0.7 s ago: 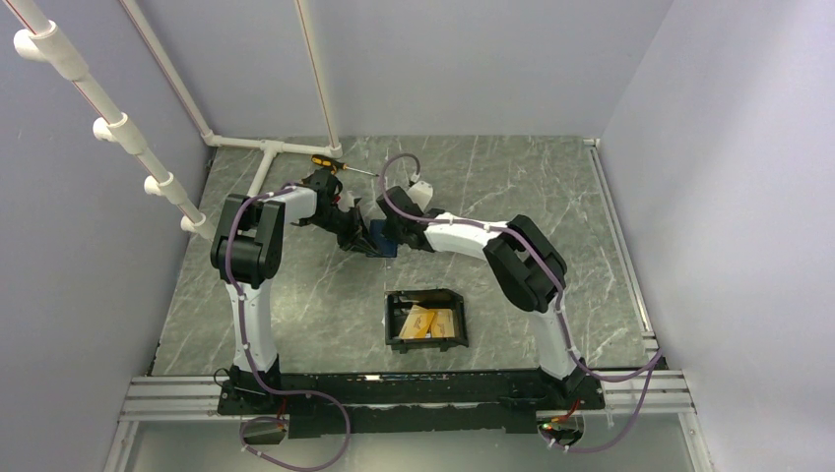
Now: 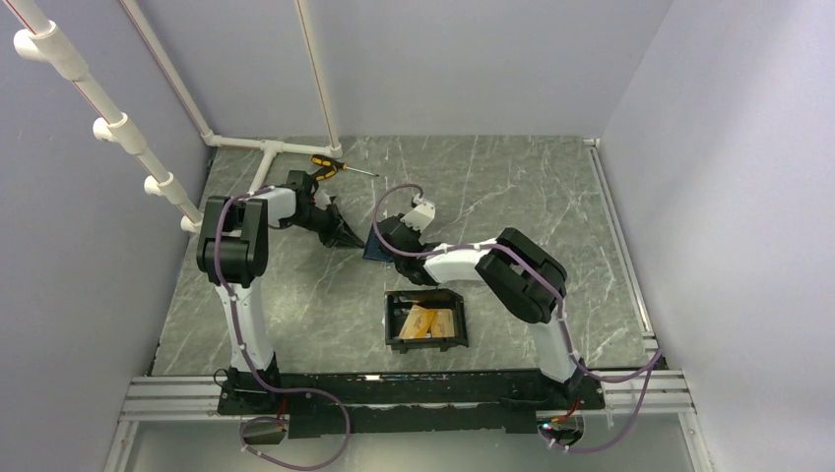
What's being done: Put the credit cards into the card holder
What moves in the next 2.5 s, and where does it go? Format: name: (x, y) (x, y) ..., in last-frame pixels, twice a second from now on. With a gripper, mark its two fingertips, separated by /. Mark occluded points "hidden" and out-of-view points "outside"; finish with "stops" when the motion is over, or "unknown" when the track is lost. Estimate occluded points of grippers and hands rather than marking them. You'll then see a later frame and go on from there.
robot's left gripper: (364, 245)/(364, 245) (368, 249)/(368, 249) (368, 249)/(368, 249) (364, 246)/(367, 244) (359, 245)/(378, 234) (340, 143)/(370, 138)
robot's right gripper: (387, 238)/(387, 238) (387, 242)/(387, 242) (382, 248)/(382, 248) (377, 228)/(393, 228) (412, 219)/(446, 221) (509, 143)/(558, 148)

